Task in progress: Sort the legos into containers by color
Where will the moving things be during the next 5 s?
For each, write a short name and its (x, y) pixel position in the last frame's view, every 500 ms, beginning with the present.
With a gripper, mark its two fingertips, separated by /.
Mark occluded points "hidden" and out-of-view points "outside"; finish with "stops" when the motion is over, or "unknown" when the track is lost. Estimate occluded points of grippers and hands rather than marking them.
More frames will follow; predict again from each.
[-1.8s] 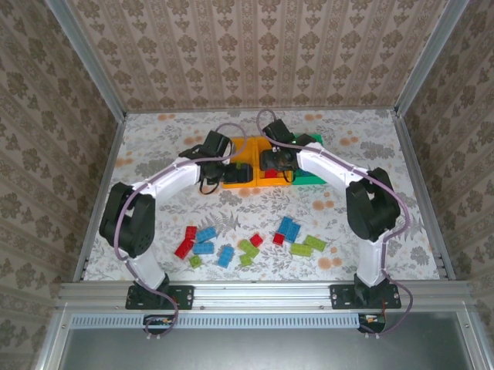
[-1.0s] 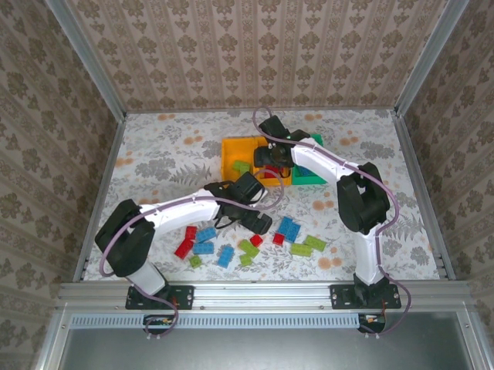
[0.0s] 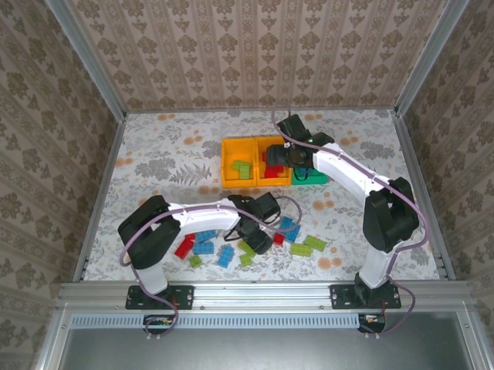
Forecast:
blue rectangular brick: (293, 232) (293, 232) (293, 232) (293, 232) (293, 232) (293, 232) (293, 232) (298, 229) (303, 227) stops
robot's left gripper: (250, 234)/(262, 247) (253, 235)/(259, 241) (261, 187)/(268, 192) (268, 157)/(277, 159) (262, 157)/(278, 157) (249, 159)/(272, 160) (241, 167)/(265, 168) stops
robot's right gripper: (272, 159)/(295, 159) (278, 163)/(301, 164) (290, 174)/(314, 175) (298, 188)/(320, 191) (287, 206)/(310, 210) (278, 215)/(301, 213) (288, 226)/(307, 225) (296, 228)/(314, 227) (306, 221)/(325, 223) (306, 211)/(325, 217) (301, 219)/(319, 227)

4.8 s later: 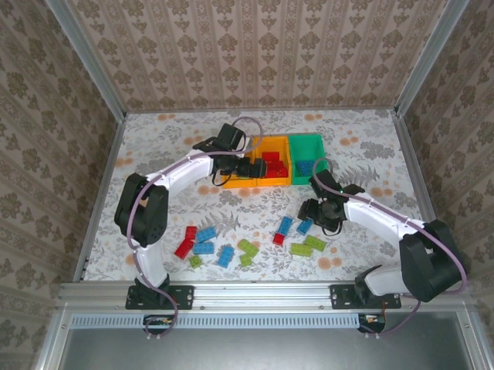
blue rectangular brick: (306, 225) (305, 225) (306, 219) (310, 204) (310, 163) (308, 160) (310, 160) (310, 160) (310, 160) (310, 160) (295, 169)
blue rectangular brick: (285, 226) (285, 226) (285, 226) (285, 226) (285, 226) (285, 226) (285, 226) (281, 220) (277, 215) (273, 210) hidden
orange bin: (239, 162) (239, 162) (239, 162) (239, 162) (239, 162) (239, 162) (239, 162) (239, 162) (239, 162) (239, 162) (224, 175)
orange bin: (273, 160) (273, 160) (273, 160) (273, 160) (273, 160) (273, 160) (273, 160) (273, 160) (273, 160) (273, 160) (259, 170)
green bin: (308, 159) (308, 159) (308, 159) (308, 159) (308, 159) (308, 159) (308, 159) (308, 159) (308, 159) (308, 159) (294, 166)
robot's left gripper: (238, 170)/(261, 172) (238, 169)/(261, 171) (237, 171)/(261, 172) (240, 173)/(263, 178) (258, 193)/(280, 204) (266, 212)/(287, 224) (272, 215)/(292, 228) (275, 219)/(291, 230) (278, 221)/(286, 226) (272, 207)/(281, 211) (273, 181)/(282, 184)
robot's right gripper: (304, 217)/(322, 224) (301, 219)/(317, 228) (302, 221)/(313, 226) (307, 199)/(314, 203) (310, 154)/(318, 157) (302, 150)/(319, 156) (306, 151)/(325, 158) (319, 157)/(339, 165) (320, 164)/(340, 170) (320, 170)/(326, 171) (307, 176)/(311, 176)

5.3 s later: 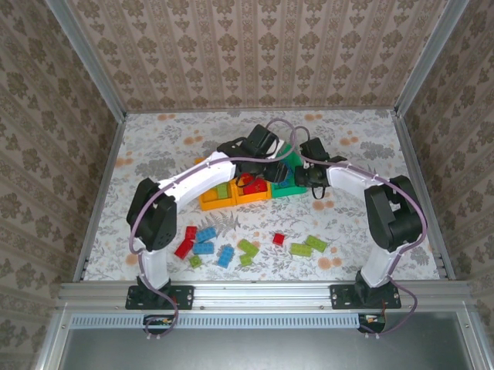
robot's left gripper: (273, 171)/(282, 175) (276, 167)/(285, 168) (272, 163)/(296, 164) (240, 159)/(263, 158) (228, 164)/(251, 161) (223, 165)/(246, 161) (219, 165)/(242, 162) (199, 169)/(223, 164) (182, 196)/(208, 189) (173, 223)/(199, 213) (179, 232)/(204, 223)
robot's right gripper: (299, 180)/(304, 180) (298, 188)/(319, 190) (297, 215)/(317, 212) (264, 242)/(279, 227) (273, 249)/(283, 231) (276, 250)/(283, 236) (276, 245)/(280, 237) (266, 210)/(271, 204) (245, 179)/(252, 177) (241, 182)/(255, 180) (238, 181)/(257, 178)

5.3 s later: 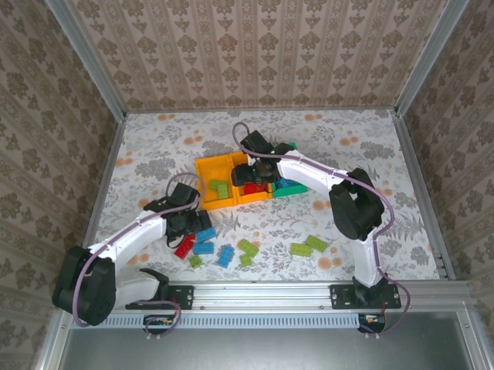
small red brick: (191, 232) (190, 232) (190, 232) (190, 232) hidden hidden (255, 171) (253, 172) (253, 172) (253, 172) hidden
robot's left gripper: (180, 233)/(204, 224) (179, 234)/(197, 227) (182, 234)/(195, 229) (184, 233)/(191, 230) (194, 195)/(202, 193) (247, 164)/(255, 164) (243, 165)/(262, 165) (235, 161)/(261, 160) (231, 165)/(256, 165) (223, 165)/(249, 164) (176, 177)/(202, 170)
robot's right gripper: (238, 180)/(258, 178) (239, 180)/(258, 178) (241, 178)/(260, 177) (247, 169)/(267, 168) (276, 182)/(298, 182) (301, 209)/(324, 215) (294, 237)/(317, 244) (290, 248)/(313, 253) (291, 251)/(311, 254) (279, 235)/(297, 236) (229, 192)/(246, 192)

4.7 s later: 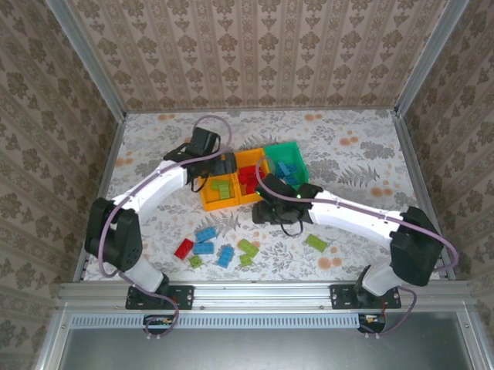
blue rectangular brick: (205, 234) (205, 234) (205, 234) (205, 234) (205, 235) (211, 235) (219, 234) (220, 234) (221, 234) hidden hidden
robot's left gripper: (204, 168)/(230, 164) (165, 193)/(192, 185) (171, 215)/(197, 206) (183, 228)/(210, 220) (193, 235)/(219, 227) (201, 233)/(224, 226) (210, 230)/(233, 225) (209, 232)/(232, 231) (211, 233)/(229, 234) (228, 207)/(245, 208) (269, 170)/(285, 172)
robot's right gripper: (259, 216)/(277, 216) (215, 183)/(231, 182) (211, 183)/(230, 182) (209, 182)/(230, 182) (219, 173)/(240, 173) (237, 174)/(258, 175) (264, 175)/(287, 179) (294, 178)/(317, 185) (298, 178)/(321, 186) (306, 182)/(330, 191) (313, 193)/(336, 202)

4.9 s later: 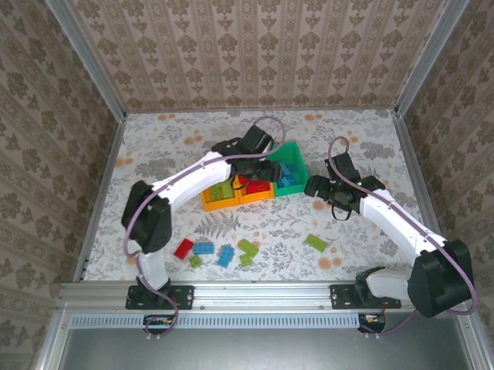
lime green brick: (316, 243) (316, 243) (316, 243) (316, 243) (316, 243) hidden hidden hidden hidden (221, 188) (221, 189)
robot's left gripper: (258, 174)/(274, 176) (279, 165)/(294, 166) (275, 162)/(299, 163) (271, 162)/(296, 163) (266, 165)/(290, 166) (249, 161)/(275, 162) (207, 168)/(233, 164) (170, 211)/(197, 203) (175, 228)/(202, 221) (188, 241)/(216, 236) (193, 249)/(220, 244)
robot's right gripper: (311, 189)/(335, 198) (314, 204)/(338, 214) (305, 230)/(330, 241) (303, 237)/(328, 249) (307, 241)/(330, 251) (305, 237)/(322, 241) (256, 194)/(273, 197) (217, 178)/(232, 180) (211, 177)/(230, 180) (211, 176)/(231, 179) (226, 171)/(245, 176)

